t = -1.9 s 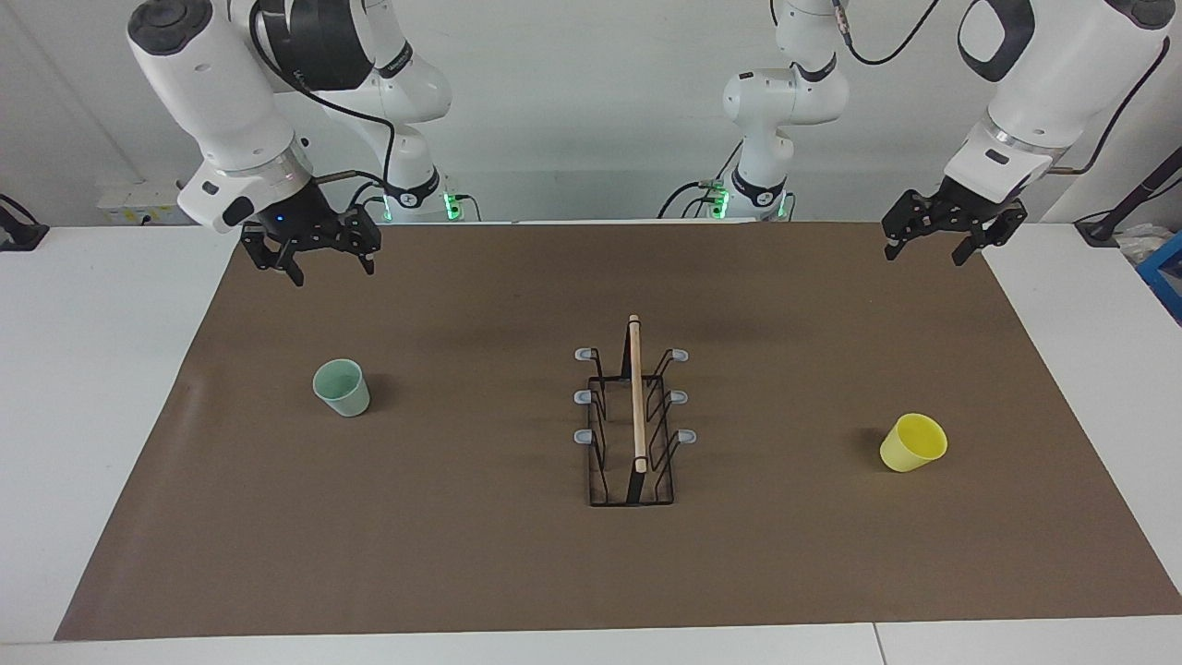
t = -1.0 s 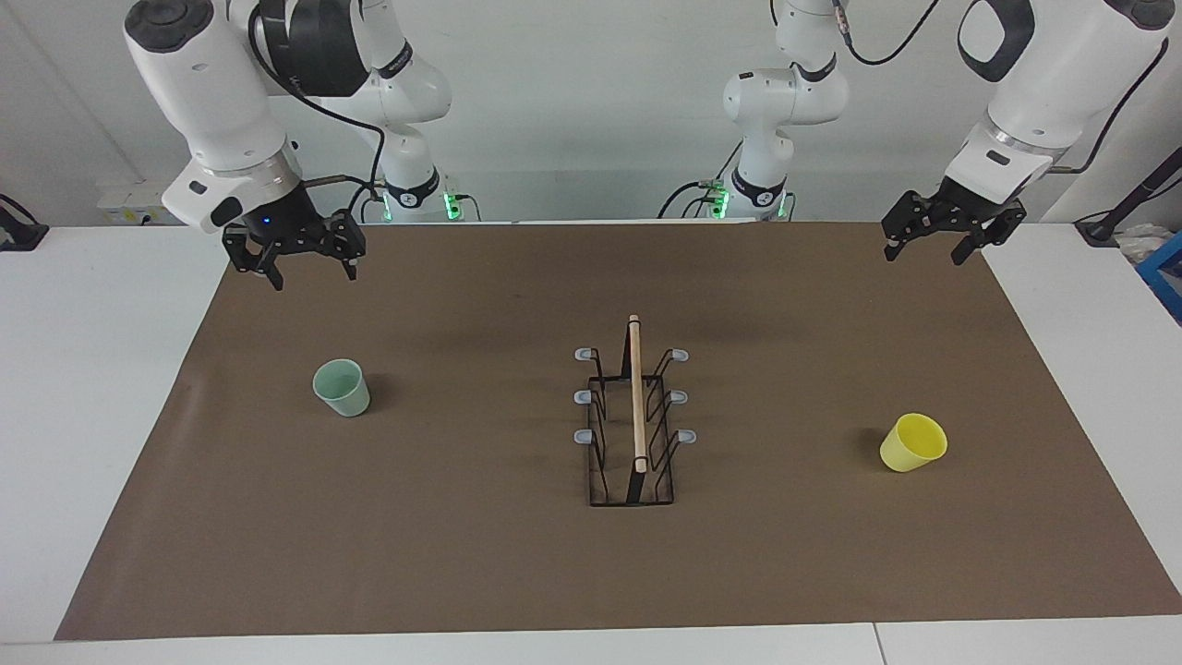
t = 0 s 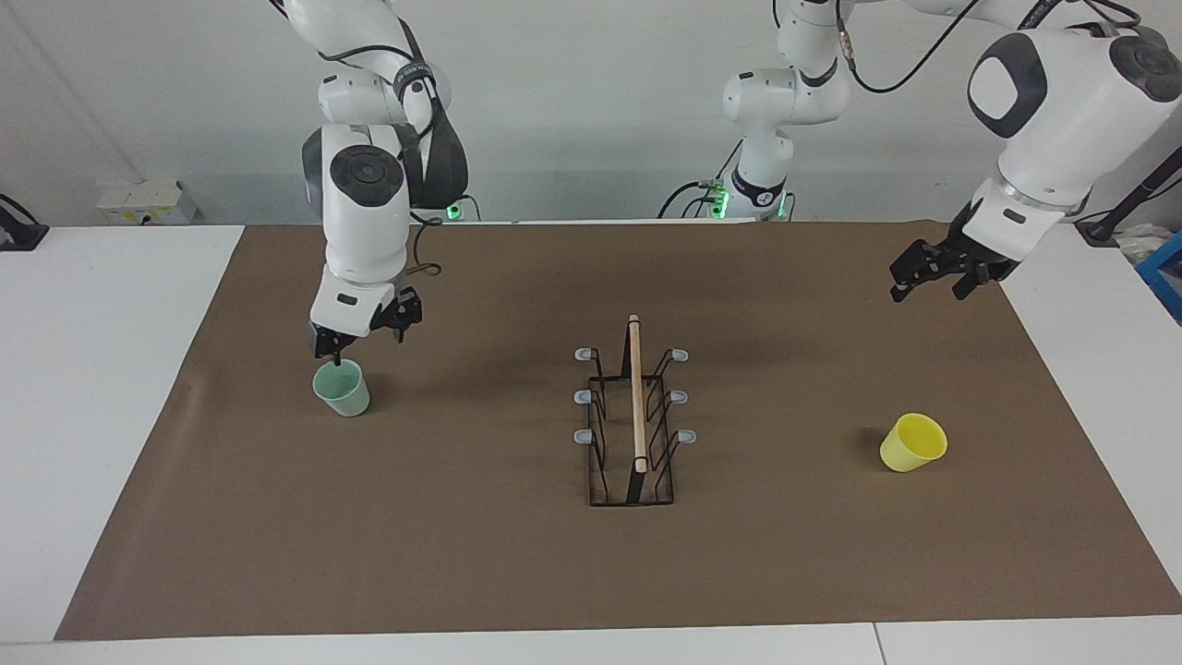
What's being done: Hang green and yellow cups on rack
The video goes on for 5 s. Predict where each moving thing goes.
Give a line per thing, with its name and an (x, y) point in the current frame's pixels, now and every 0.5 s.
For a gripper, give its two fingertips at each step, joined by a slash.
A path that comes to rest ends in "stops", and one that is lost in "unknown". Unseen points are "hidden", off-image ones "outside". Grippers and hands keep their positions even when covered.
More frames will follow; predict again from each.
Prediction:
robot's left gripper: (899, 297)/(957, 294) (941, 371)/(983, 351) (966, 446)/(972, 404) (995, 481)/(976, 432) (1003, 487)/(967, 438) (969, 461)/(934, 414) (955, 463)/(913, 421) (936, 482)/(890, 444) (926, 486)/(881, 447) (912, 490)/(875, 457) (911, 506)/(883, 477)
robot's right gripper: (336, 360)/(394, 340) (328, 377)/(367, 345) (314, 374)/(345, 336) (341, 392)/(358, 351) (360, 414)/(370, 372) (372, 425)/(377, 383) (360, 425)/(362, 384) (353, 424)/(351, 384) (345, 425)/(340, 386) (340, 425)/(335, 389) (337, 422)/(333, 393)

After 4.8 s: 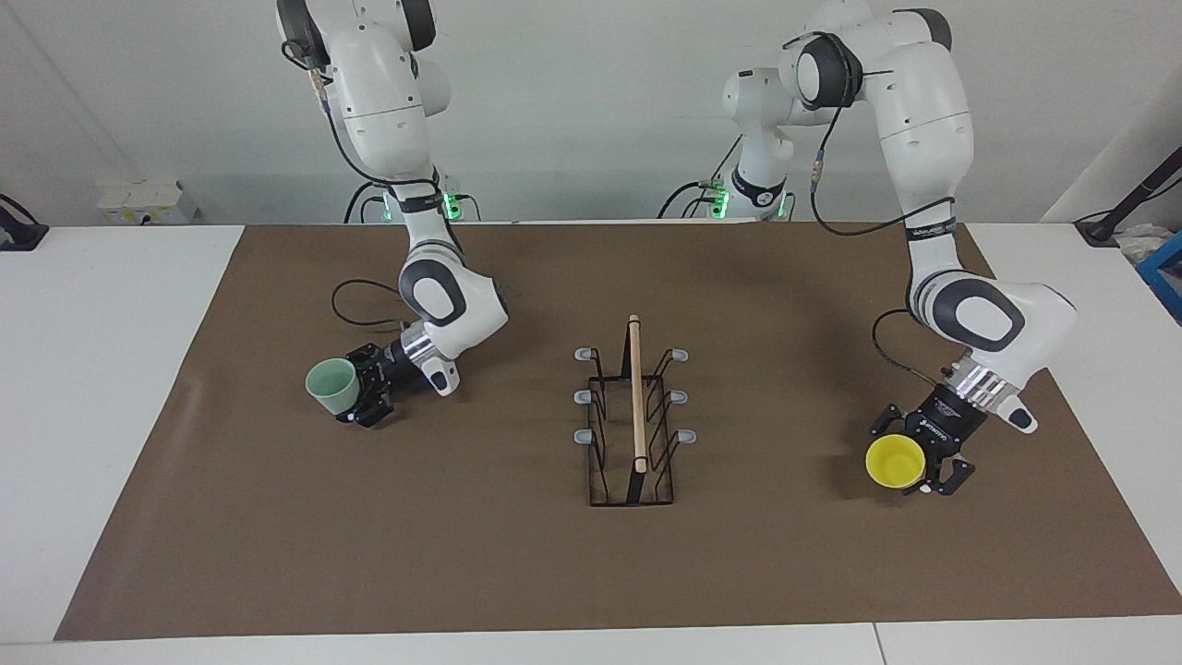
green cup: (336, 386) (331, 391) (326, 396) (327, 396) (347, 390) (362, 386) (427, 380) (490, 344) (526, 320) (484, 332) (446, 323)
yellow cup: (896, 462) (929, 455) (958, 444) (969, 413) (943, 360) (872, 316) (774, 332) (725, 358) (693, 360) (672, 370) (672, 374)
robot's left gripper: (905, 498)/(874, 471) (928, 503)/(902, 474) (988, 487)/(953, 461) (1006, 461)/(969, 438) (973, 403)/(956, 392) (876, 350)/(882, 355) (772, 360)/(794, 367) (715, 382)/(743, 388) (682, 384)/(711, 390) (669, 376)/(707, 385) (650, 370)/(693, 383)
robot's right gripper: (337, 422)/(333, 393) (335, 424)/(330, 395) (329, 432)/(322, 401) (334, 433)/(337, 401) (347, 428)/(364, 397) (363, 421)/(391, 394) (415, 414)/(451, 386) (474, 384)/(521, 357) (513, 354)/(563, 329) (476, 370)/(520, 339) (447, 360)/(486, 325)

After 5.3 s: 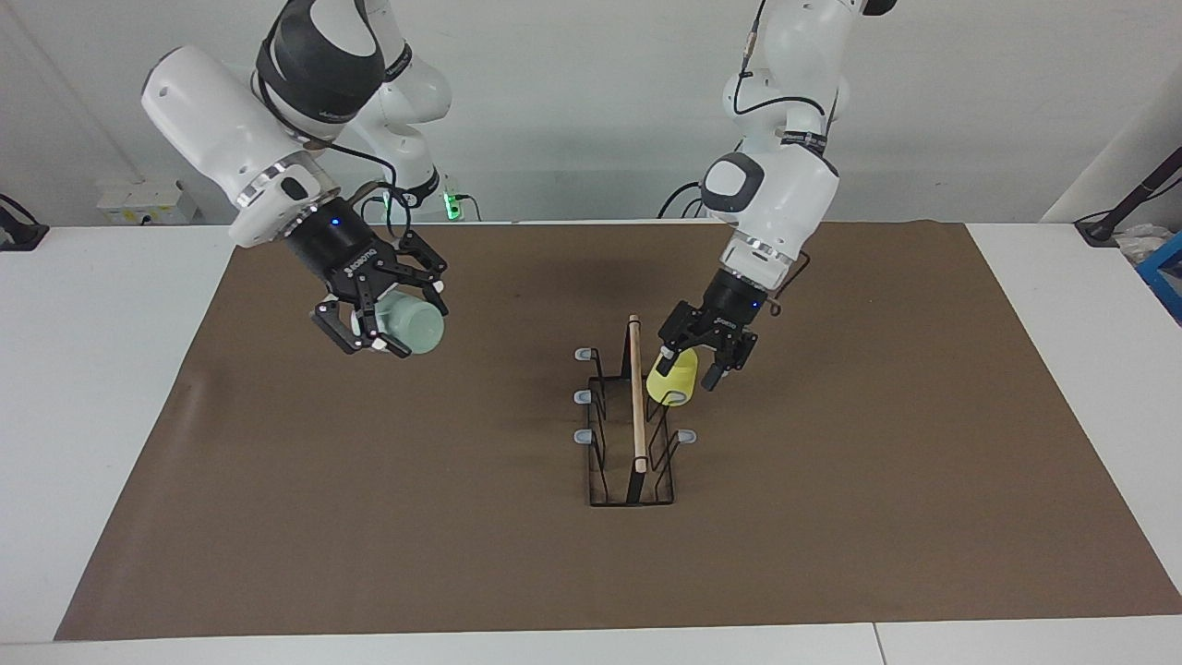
green cup: (408, 321) (356, 317) (346, 293) (354, 280) (375, 279) (428, 298) (493, 309) (541, 326) (557, 346) stops
robot's left gripper: (665, 374)/(705, 388) (719, 375)/(762, 391) (808, 367)/(868, 378) (891, 338)/(954, 342) (902, 277)/(969, 284) (883, 253)/(950, 261) stops
robot's right gripper: (410, 358)/(447, 322) (362, 353)/(398, 314) (354, 327)/(389, 285) (366, 313)/(399, 268) (371, 296)/(402, 245) (429, 320)/(455, 272) (497, 326)/(519, 282) (541, 339)/(564, 301) (570, 366)/(591, 330) (566, 368)/(588, 333) (555, 365)/(581, 329)

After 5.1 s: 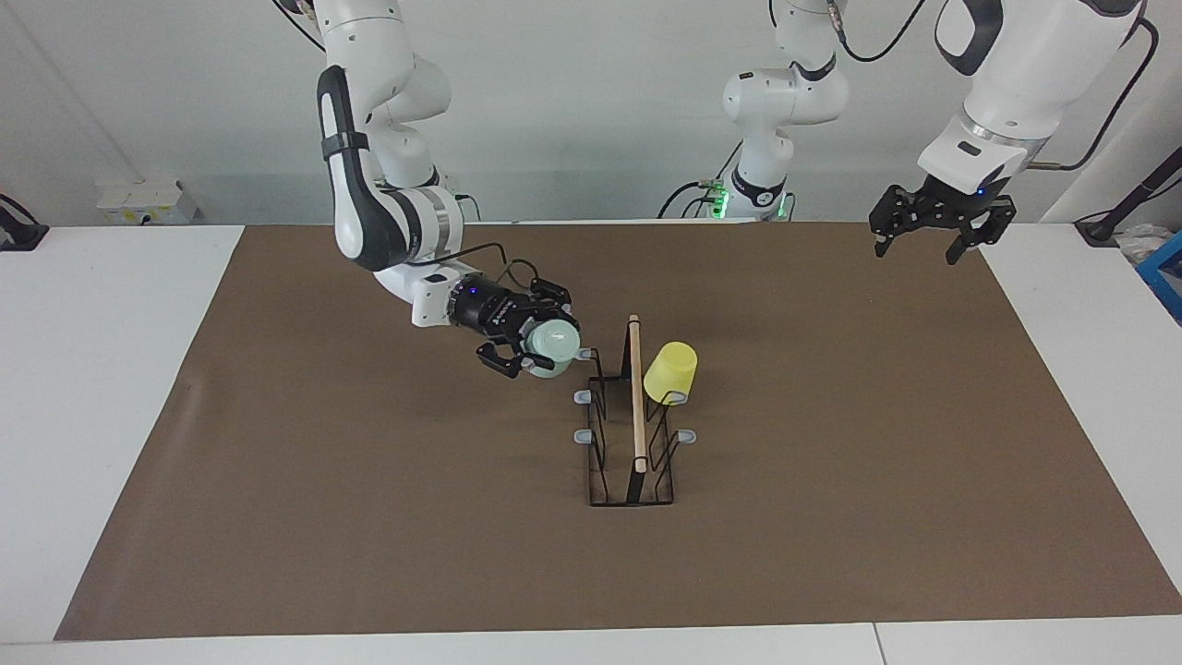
green cup: (550, 347) (577, 346) (591, 353) (597, 351) (597, 347) (590, 348) (589, 352) (584, 359) (587, 363) (590, 372) (589, 373)
robot's right gripper: (557, 365)/(582, 329) (582, 365)/(606, 329) (597, 376)/(620, 339) (607, 372)/(629, 336) (604, 368)/(625, 333) (598, 365)/(618, 331) (596, 368)/(616, 334) (589, 374)/(610, 341) (582, 378)/(608, 336) (579, 379)/(608, 333) (567, 387)/(598, 343)

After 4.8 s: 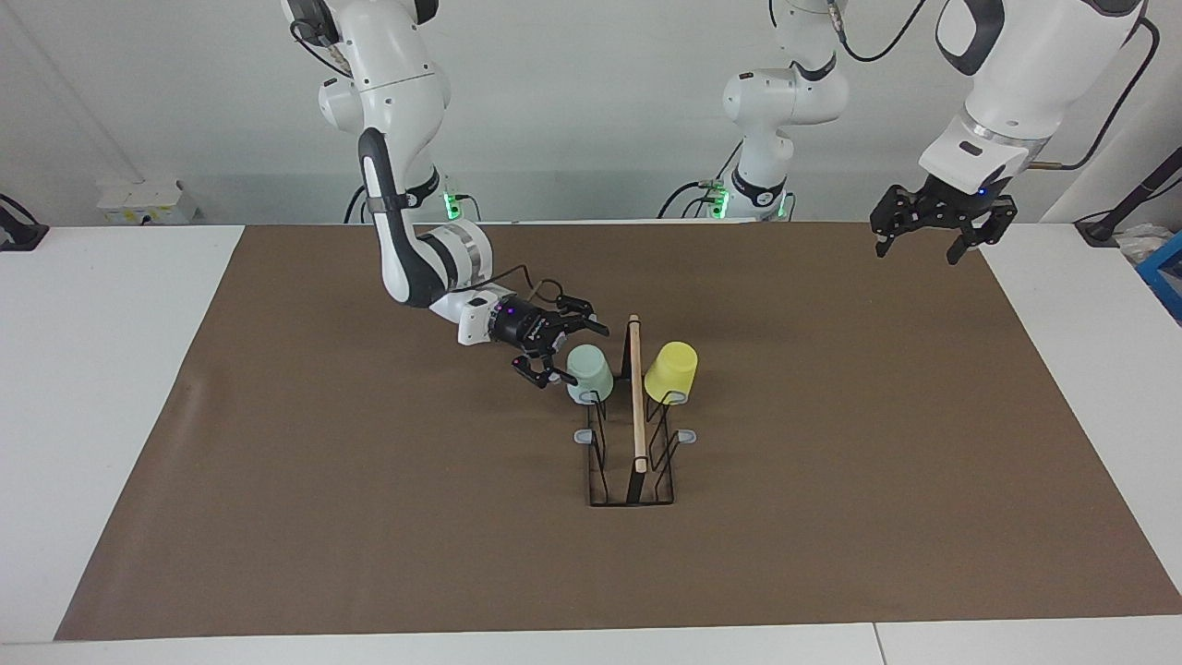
robot's right gripper: (578, 380)/(607, 335) (552, 386)/(588, 342) (509, 382)/(549, 344) (463, 377)/(492, 337) (421, 362)/(444, 317) (373, 335)/(410, 291) (326, 316)/(383, 297) (271, 280)/(339, 269) stops

